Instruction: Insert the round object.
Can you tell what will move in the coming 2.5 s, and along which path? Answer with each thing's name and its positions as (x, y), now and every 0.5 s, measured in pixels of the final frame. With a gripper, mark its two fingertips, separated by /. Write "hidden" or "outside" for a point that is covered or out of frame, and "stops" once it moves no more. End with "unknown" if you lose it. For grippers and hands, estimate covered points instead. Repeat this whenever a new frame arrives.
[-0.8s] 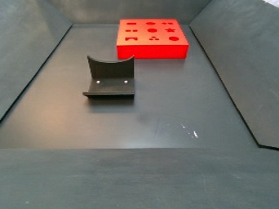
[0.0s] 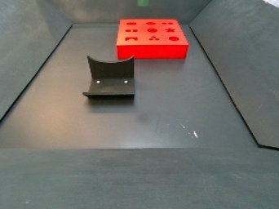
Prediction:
green cylindrical peg: (143, 3) (138, 6) (140, 9) (147, 13) (152, 14) (153, 17)
robot gripper: outside outside (137, 1)/(150, 1) (141, 6)/(153, 6) (146, 10)/(158, 10) (147, 14)/(160, 15)

